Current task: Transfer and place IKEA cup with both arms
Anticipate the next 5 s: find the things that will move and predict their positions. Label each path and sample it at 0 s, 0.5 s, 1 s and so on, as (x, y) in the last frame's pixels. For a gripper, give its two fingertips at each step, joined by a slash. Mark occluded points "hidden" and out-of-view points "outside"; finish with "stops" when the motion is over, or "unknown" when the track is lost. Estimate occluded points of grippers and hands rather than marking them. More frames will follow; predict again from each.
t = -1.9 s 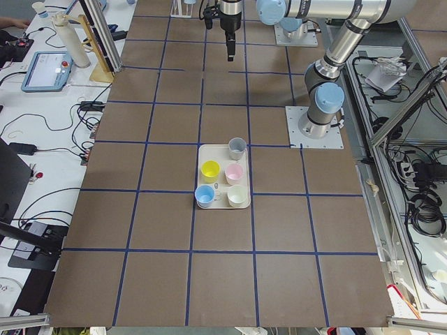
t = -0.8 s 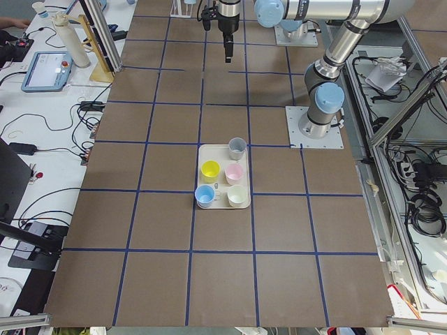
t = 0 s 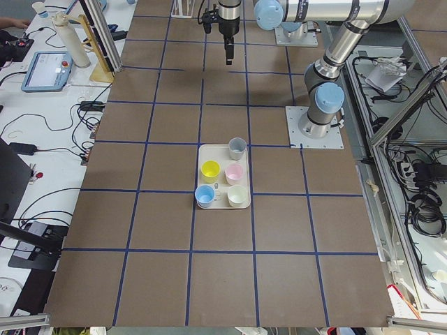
robot's left gripper: (229, 65)/(227, 51) (224, 61)/(223, 45) (221, 44)/(220, 24) (216, 29)/(213, 6) (212, 21)/outside (205, 16)/outside (208, 10)/outside (211, 7)/outside (212, 5)/outside outside outside
robot's right gripper: outside outside outside outside outside outside outside outside/(212, 0) outside/(214, 4) stops

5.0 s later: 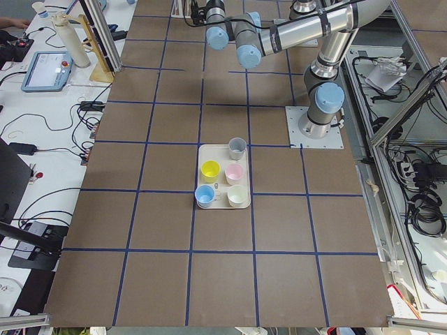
light blue cup: hidden hidden (205, 34) (206, 51) (208, 84) (216, 119) (210, 131) (206, 142) (205, 147) (206, 149) (208, 150)
robot's left gripper: outside outside (204, 11)/(204, 10) (200, 40)/(200, 39) (207, 82)/(207, 81) (217, 116)/(217, 115) (213, 131)/(213, 131) (208, 140)/(208, 140) (208, 145)/(208, 145) (210, 148)/(210, 147) (212, 149)/(213, 146)
robot's right gripper: outside/(214, 6) outside/(211, 1) outside outside outside outside outside outside stops

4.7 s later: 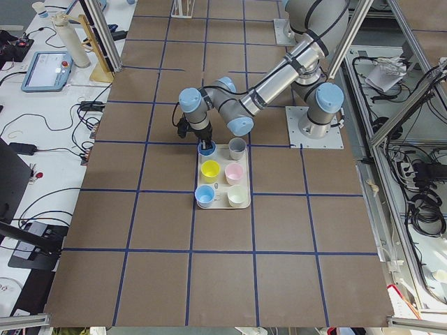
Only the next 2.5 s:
robot's left gripper: (211, 148)/(211, 147) (214, 149)/(214, 142) (210, 135)/(211, 118) (208, 89)/(210, 73) (218, 65)/(220, 50) (228, 60)/(229, 46)

